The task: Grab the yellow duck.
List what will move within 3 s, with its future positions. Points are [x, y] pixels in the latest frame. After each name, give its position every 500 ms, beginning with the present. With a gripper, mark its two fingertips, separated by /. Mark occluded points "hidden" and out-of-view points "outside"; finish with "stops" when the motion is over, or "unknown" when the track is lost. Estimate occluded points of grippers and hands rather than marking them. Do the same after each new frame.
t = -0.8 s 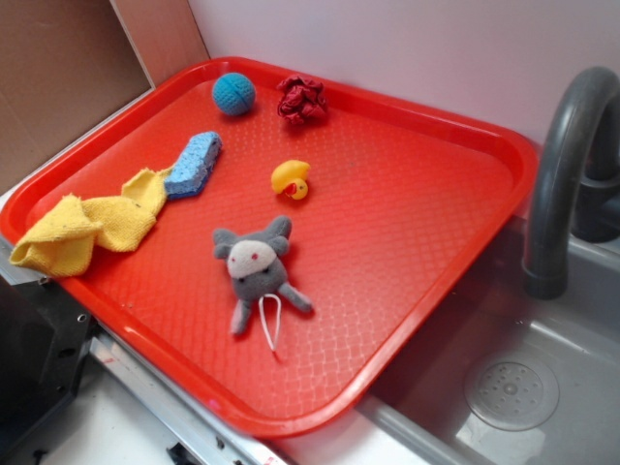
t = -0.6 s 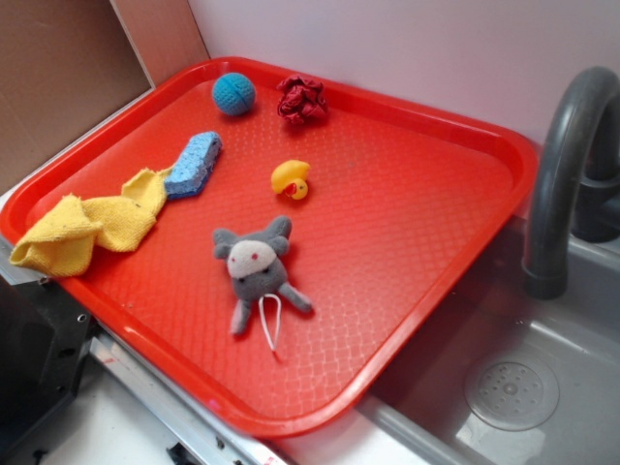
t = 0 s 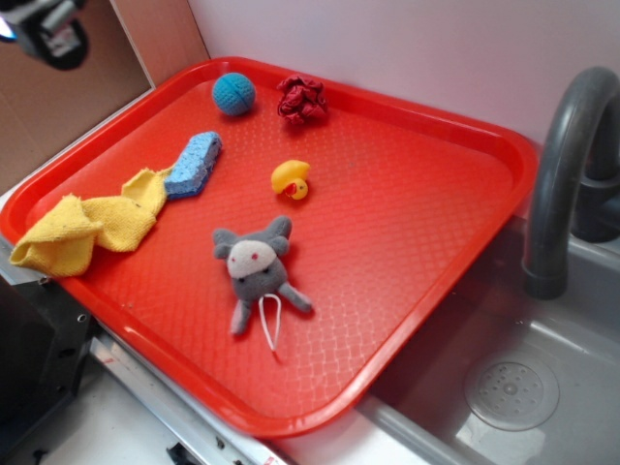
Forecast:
yellow rubber duck: [291, 179] [291, 179] [291, 179] [291, 179] [291, 179] [256, 145] [220, 111]
robot's right gripper: [22, 45]/[69, 63] [180, 113]/[237, 123] [250, 151]/[308, 163] [257, 165]/[315, 178] [264, 188]/[319, 204] [280, 192]/[317, 203] [248, 161]/[277, 172]

